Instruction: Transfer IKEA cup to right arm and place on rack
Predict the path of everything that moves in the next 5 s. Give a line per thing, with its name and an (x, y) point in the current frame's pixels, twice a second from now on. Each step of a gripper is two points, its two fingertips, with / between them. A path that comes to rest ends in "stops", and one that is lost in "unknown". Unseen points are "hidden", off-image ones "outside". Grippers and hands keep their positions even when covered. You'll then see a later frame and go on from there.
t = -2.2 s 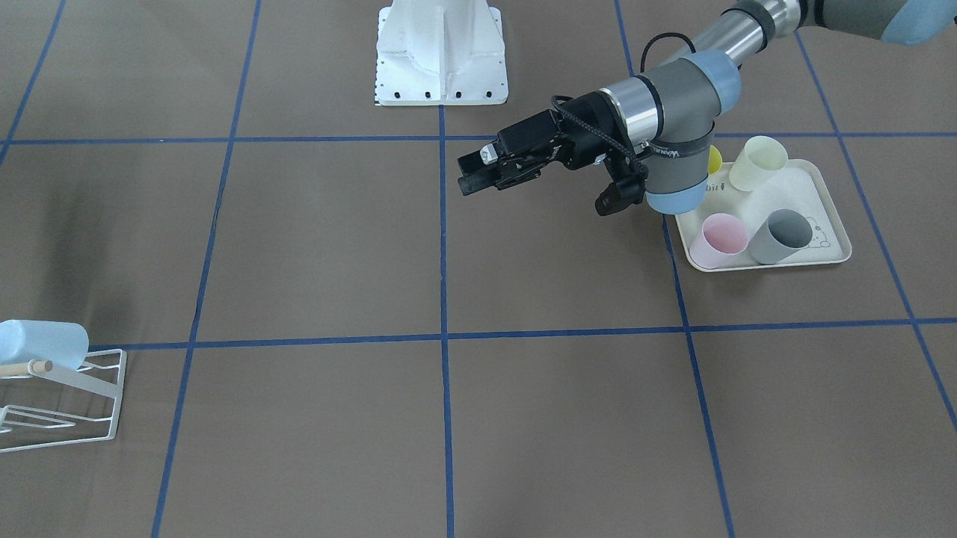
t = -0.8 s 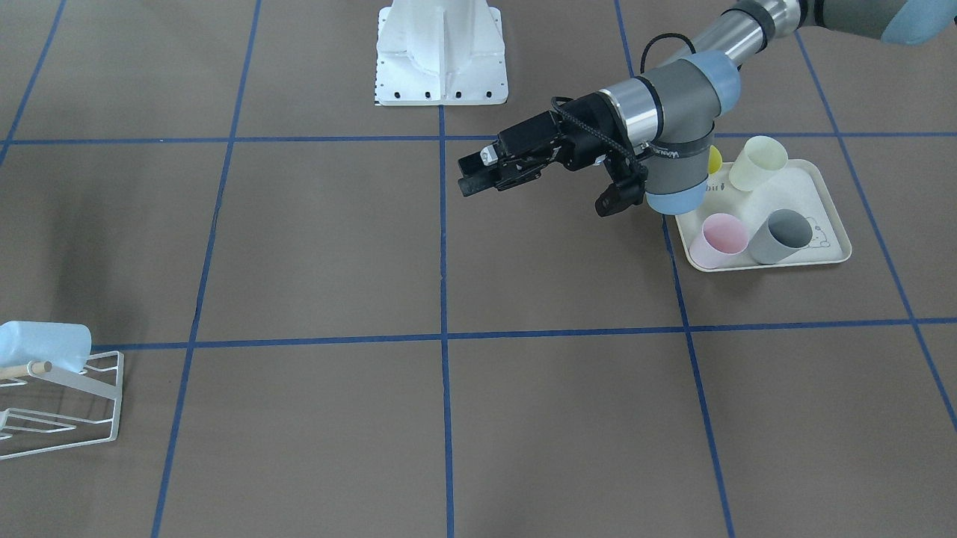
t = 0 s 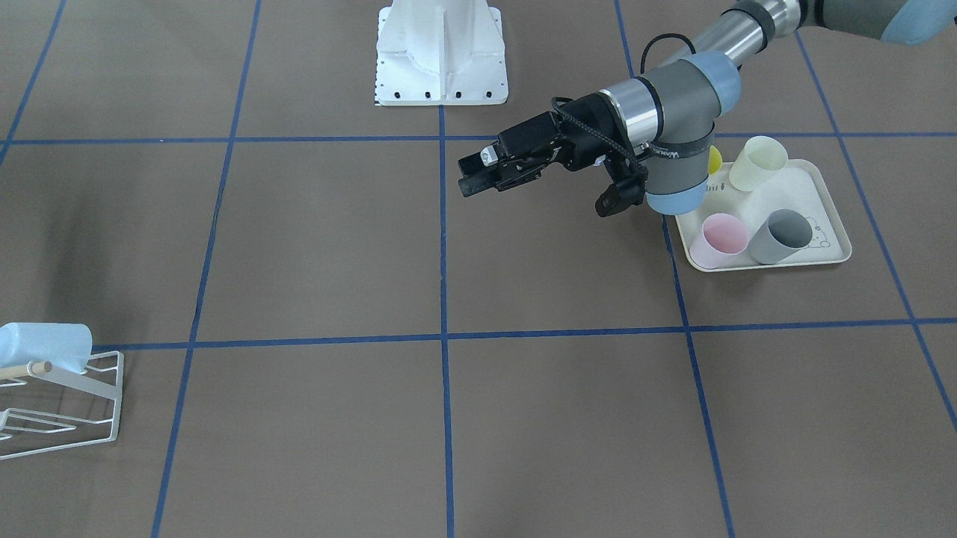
robot's left gripper: (460, 189)/(461, 171) (460, 189)/(461, 171) (460, 189)/(460, 170) (461, 190)/(461, 171) (529, 191)/(531, 164) (712, 228)/(703, 197) (869, 256)/(835, 240) (886, 256)/(849, 249) (857, 245)/(823, 238) (818, 237)/(787, 230) (799, 230)/(798, 230)
robot's right gripper: outside outside outside outside outside outside outside outside (0, 274)/outside stops

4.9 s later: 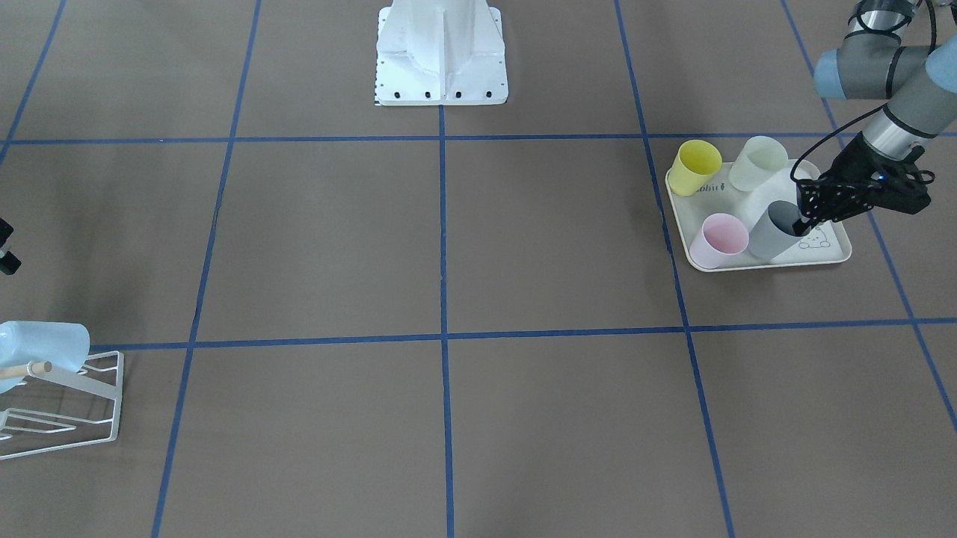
grey cup: (778, 230) (834, 210) (827, 186) (776, 161) (611, 143) (475, 127) (472, 114) (465, 102) (448, 91) (431, 80) (419, 72)
robot's left gripper: (799, 232)/(795, 232) (862, 212)/(861, 211) (875, 183)/(873, 182) (795, 160)/(793, 160) (607, 150)/(606, 150) (491, 134)/(490, 133) (482, 126)/(482, 126) (476, 106)/(476, 105) (458, 94)/(458, 94) (441, 90)/(442, 89) (431, 81)/(431, 80)
robot's right gripper: (6, 274)/outside (7, 274)/outside (38, 270)/outside (152, 248)/(102, 262) (273, 203)/(234, 219) (349, 137)/(321, 153) (387, 70)/(375, 97) (401, 59)/(394, 87) (397, 58)/(396, 85) stops

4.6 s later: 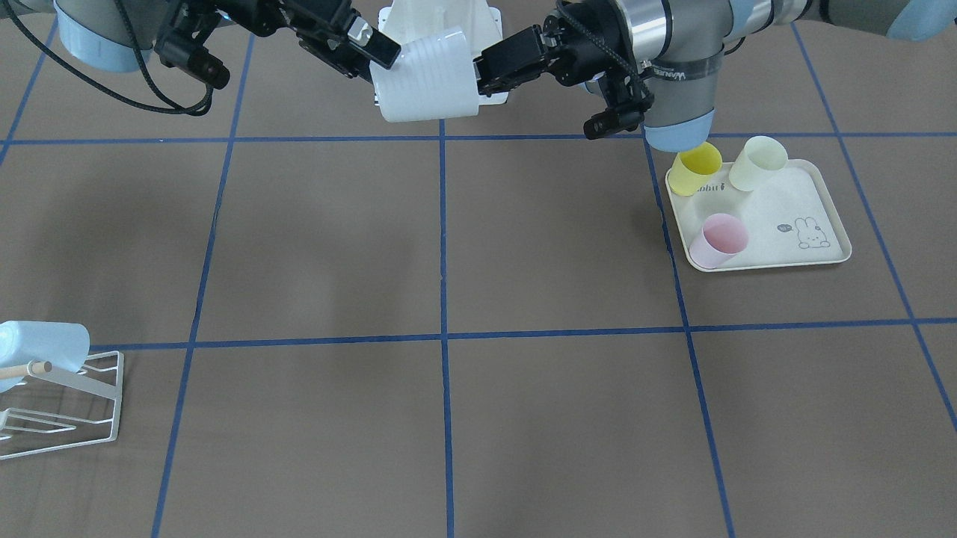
grey cup: (426, 78) (416, 70) (409, 63) (408, 59) (406, 56) (337, 98) (203, 185) (68, 272) hidden hidden hidden
robot's left gripper: (438, 89)/(439, 88) (428, 79)/(428, 78) (420, 74)/(420, 73) (417, 69)/(417, 68) (417, 73)/(418, 68) (430, 89)/(434, 70) (458, 120)/(460, 101) (465, 130)/(466, 112) (465, 138)/(466, 121) (466, 143)/(466, 127) (467, 145)/(468, 129)
robot's right gripper: (395, 61)/(396, 88) (394, 63)/(395, 90) (394, 64)/(395, 91) (396, 68)/(397, 92) (402, 71)/(403, 89) (394, 74)/(396, 92) (301, 182)/(294, 195) (74, 289)/(41, 292) outside outside outside

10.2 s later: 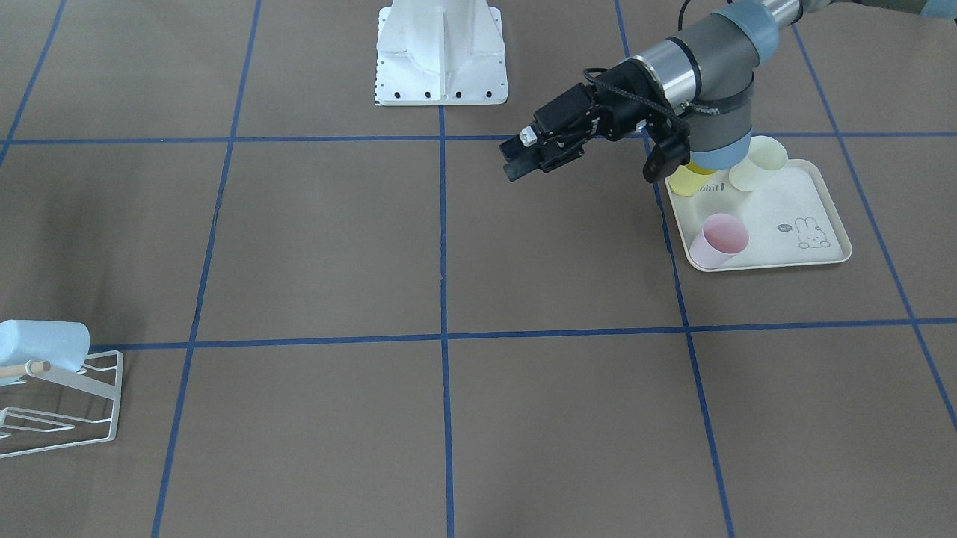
cream cup: (758, 163) (758, 163) (758, 163) (758, 163) (758, 163) (758, 163) (766, 161) (788, 155) (809, 149) (722, 127) (618, 103)
robot's left gripper: (510, 177)/(507, 157) (668, 236)/(653, 218) (797, 216)/(768, 207) (834, 170)/(800, 167) (810, 162)/(775, 161) (796, 162)/(764, 160) (778, 164)/(772, 163) (814, 141)/(813, 141) (838, 141)/(837, 141) (718, 150)/(717, 150) (541, 125)/(541, 124)
robot's right gripper: outside outside outside outside outside outside outside outside (117, 298)/(55, 304) (291, 220)/(242, 230) (386, 121)/(355, 143)

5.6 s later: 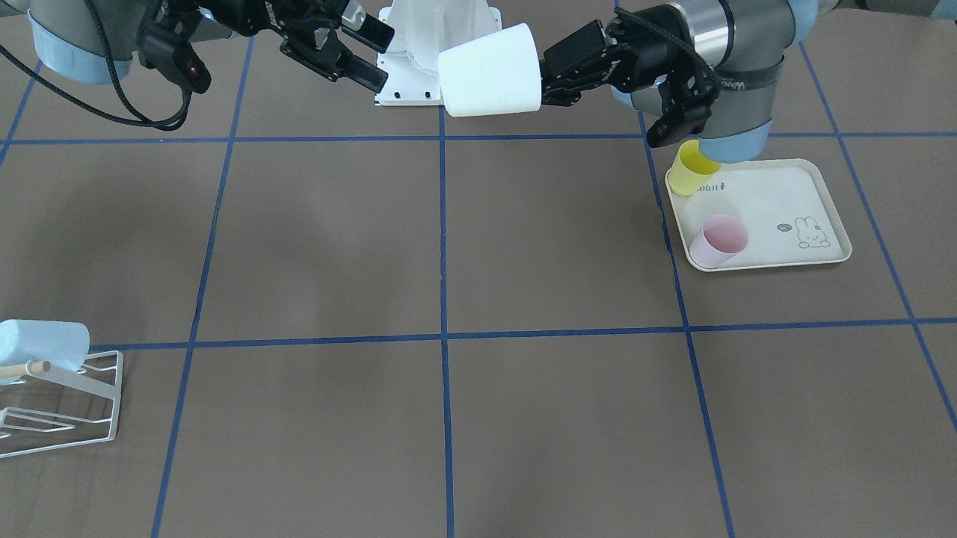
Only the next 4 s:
cream cup: (490, 73) (467, 57) (444, 41) (430, 31) (424, 28) (419, 25) (410, 26) (394, 31) (378, 37)
robot's left gripper: (500, 93)/(501, 92) (460, 64)/(460, 63) (446, 54)/(446, 52) (439, 47)/(440, 46) (434, 45)/(434, 44) (427, 45)/(427, 44) (425, 48)/(426, 39) (426, 54)/(431, 29) (437, 65)/(442, 39)
robot's right gripper: (389, 45)/(383, 85) (388, 26)/(386, 71) (388, 23)/(387, 68) (384, 16)/(384, 63) (386, 14)/(387, 61) (391, 18)/(391, 59) (393, 21)/(394, 53) (390, 19)/(392, 51) (356, 35)/(361, 65)

